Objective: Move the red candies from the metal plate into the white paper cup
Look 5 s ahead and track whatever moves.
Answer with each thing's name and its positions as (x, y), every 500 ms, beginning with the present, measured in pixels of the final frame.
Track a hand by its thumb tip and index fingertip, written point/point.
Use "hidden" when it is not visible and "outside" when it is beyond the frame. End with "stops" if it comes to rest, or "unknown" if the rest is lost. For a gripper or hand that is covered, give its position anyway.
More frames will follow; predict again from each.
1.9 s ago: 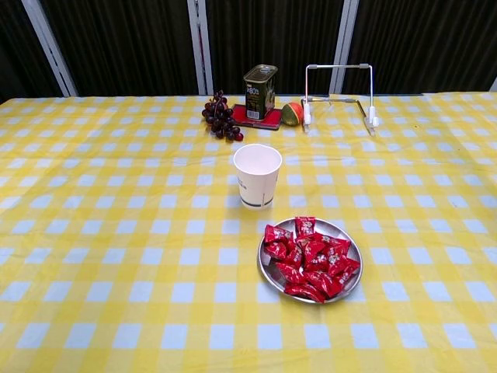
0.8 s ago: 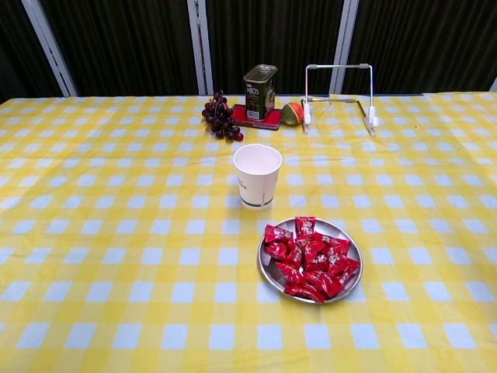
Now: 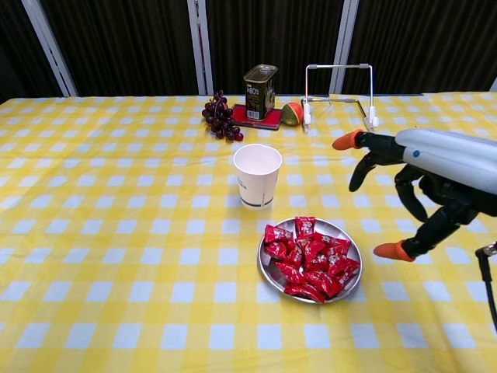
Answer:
red wrapped candy: (322, 283) (322, 283) (322, 283) (321, 281) (320, 276) (320, 271) (321, 263) (317, 247) (316, 211) (296, 164) (272, 134)
red wrapped candy: (304, 292) (304, 292) (304, 292) (304, 292) (305, 288) (307, 283) (312, 273) (313, 256) (317, 229) (298, 183) (275, 151)
red wrapped candy: (311, 246) (311, 246) (311, 246) (310, 246) (309, 246) (309, 247) (310, 248) (312, 245) (322, 252) stops
red wrapped candy: (336, 262) (336, 262) (336, 262) (336, 262) (336, 262) (338, 260) (343, 257) stops
red wrapped candy: (290, 273) (290, 273) (290, 273) (290, 273) (287, 270) (284, 268) (286, 269) (292, 275) (300, 282) stops
five-fingered robot hand: (374, 251)/(333, 146) (334, 268)/(297, 168) (324, 286)/(291, 194) (304, 292)/(277, 202) (302, 290)/(280, 210) (308, 286)/(291, 226) (314, 275)/(303, 243) (311, 254)/(299, 234) (310, 218)/(305, 213) (289, 170)/(285, 168) (266, 140)/(265, 138)

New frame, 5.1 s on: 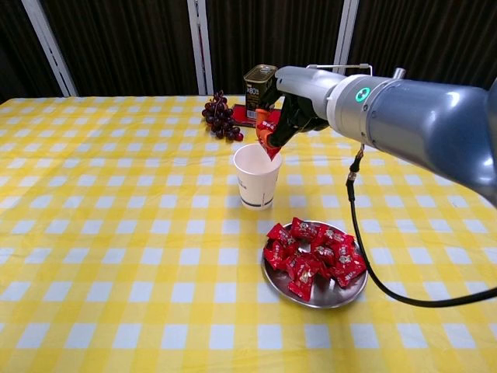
red wrapped candy: (267, 129) (257, 137) (255, 170) stops
red wrapped candy: (270, 146) (260, 154) hidden hidden hidden hidden hidden hidden hidden hidden hidden
red wrapped candy: (324, 253) (324, 253) (324, 253) (324, 253) (324, 253) (324, 253) (323, 254) (320, 259) (318, 262) (310, 261) (296, 234)
red wrapped candy: (343, 254) (343, 254) (343, 254) (343, 254) (343, 254) (343, 254) (343, 255) (340, 262) (337, 266) (331, 261) (318, 231)
red wrapped candy: (315, 266) (315, 266) (315, 266) (315, 266) (315, 266) (315, 266) (316, 268) (317, 276) (318, 278) (319, 281) (322, 277)
red wrapped candy: (335, 237) (335, 237) (335, 237) (335, 237) (335, 237) (335, 237) (335, 239) (335, 248) (335, 250) (334, 247) (333, 245)
red wrapped candy: (304, 230) (304, 230) (304, 230) (304, 230) (304, 230) (304, 230) (305, 231) (307, 236) (307, 239) stops
five-fingered robot hand: (262, 135)/(261, 133) (253, 142)/(250, 138) (247, 145)/(243, 139) (255, 161)/(244, 134) (311, 244)/(287, 191) (324, 267)/(297, 201) (328, 279)/(303, 219) (335, 278)/(318, 238) (332, 280)/(319, 250) (324, 269)/(319, 254) (310, 235)/(309, 227)

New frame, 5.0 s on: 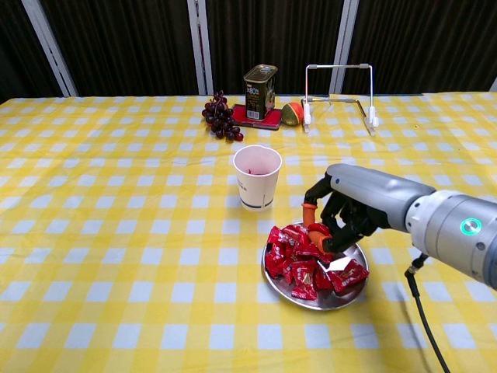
red wrapped candy: (296, 234) (278, 152) (261, 139) (255, 156) (257, 170) stops
red wrapped candy: (318, 231) (300, 148) (279, 134) (270, 151) (268, 164) stops
red wrapped candy: (281, 239) (281, 239) (281, 239) (281, 239) (281, 239) (281, 239) (281, 239) (281, 239) (285, 247) (294, 265) (295, 234)
red wrapped candy: (304, 281) (304, 281) (304, 281) (304, 281) (304, 281) (304, 281) (304, 281) (304, 280) (303, 281) (303, 284) (303, 252)
red wrapped candy: (290, 268) (290, 268) (290, 268) (290, 268) (290, 268) (290, 268) (290, 268) (290, 268) (294, 269) (310, 267) (314, 235)
red wrapped candy: (322, 277) (322, 277) (322, 277) (322, 277) (322, 277) (322, 277) (322, 277) (322, 276) (321, 275) (323, 269) (324, 244)
red wrapped candy: (308, 241) (308, 241) (308, 241) (308, 241) (308, 241) (308, 241) (308, 241) (308, 241) (311, 245) (316, 256) (315, 254)
five-fingered robot hand: (310, 235)/(309, 227) (293, 152)/(292, 145) (273, 139)/(273, 134) (265, 153)/(263, 146) (268, 166)/(258, 147) (294, 212)/(277, 173) (304, 259)/(283, 202) (307, 288)/(284, 225) (309, 293)/(290, 242) (315, 275)/(305, 260) (315, 244)/(306, 232)

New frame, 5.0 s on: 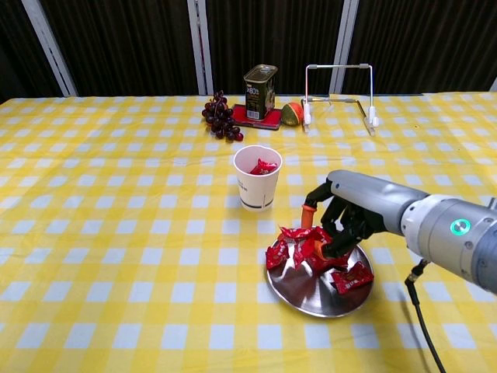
red wrapped candy: (295, 234) (294, 166) (280, 136) (265, 139) (258, 144) (257, 152) (260, 161) (262, 166) stops
red wrapped candy: (303, 252) (301, 182) (286, 150) (269, 153) (262, 157) (255, 164) (251, 169) stops
red wrapped candy: (314, 235) (312, 166) (297, 137) (281, 140) (273, 145) (268, 157) hidden hidden hidden hidden hidden
red wrapped candy: (324, 244) (323, 177) (307, 147) (290, 149) (281, 153) (279, 155) (278, 150) (270, 150) (264, 157) stops
red wrapped candy: (277, 254) (290, 262) stops
five-fingered robot hand: (315, 244)/(306, 232) (313, 176)/(306, 163) (297, 145)/(294, 134) (281, 148)/(278, 137) (273, 153)/(270, 142) (268, 155)/(265, 143) (266, 151)/(262, 131) (258, 152)/(254, 121) (250, 160)/(246, 106) (254, 157)/(248, 89) (308, 200)/(291, 140)

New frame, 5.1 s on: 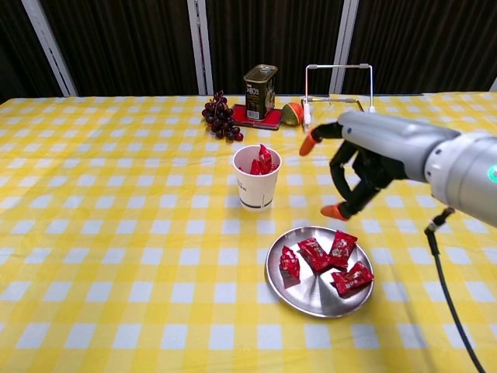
red wrapped candy: (342, 249) (342, 249) (342, 248) (339, 240) (324, 202) (291, 148) (269, 155) (251, 167) stops
five-fingered robot hand: (322, 211)/(301, 154) (343, 259)/(323, 208) (340, 261)/(327, 226) (339, 241)/(335, 233) (328, 200)/(323, 195) (296, 145)/(292, 140) (273, 151)/(271, 147) (255, 164)/(245, 152) (257, 162)/(245, 120) (312, 234)/(292, 206) (347, 280)/(326, 250)

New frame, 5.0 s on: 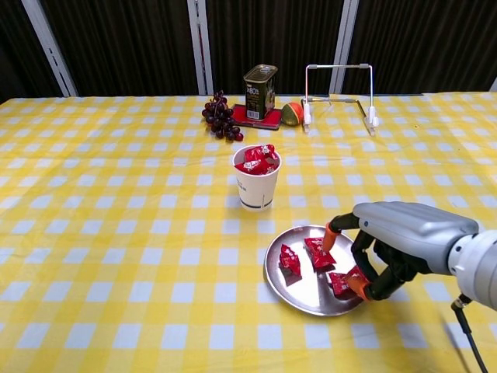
round metal plate: (318, 270) (318, 270) (316, 266) (317, 258) (325, 253) stops
red wrapped candy: (350, 280) (350, 280) (344, 281) (331, 284) (327, 289) (325, 266) (311, 198) (287, 154) (273, 155) (267, 163) (266, 163)
red wrapped candy: (319, 253) (319, 253) (319, 249) (328, 246) (344, 255) stops
red wrapped candy: (290, 260) (290, 260) (292, 258) (303, 254) (313, 252) (313, 260) stops
five-fingered robot hand: (347, 280)/(326, 250) (363, 290)/(349, 265) (356, 289)/(345, 273) (342, 292)/(333, 274) (334, 299)/(331, 284) (332, 266)/(328, 258) (320, 197)/(317, 191) (296, 153)/(295, 148) (281, 153)/(280, 150) (274, 155)/(270, 143) (273, 147)/(263, 121)

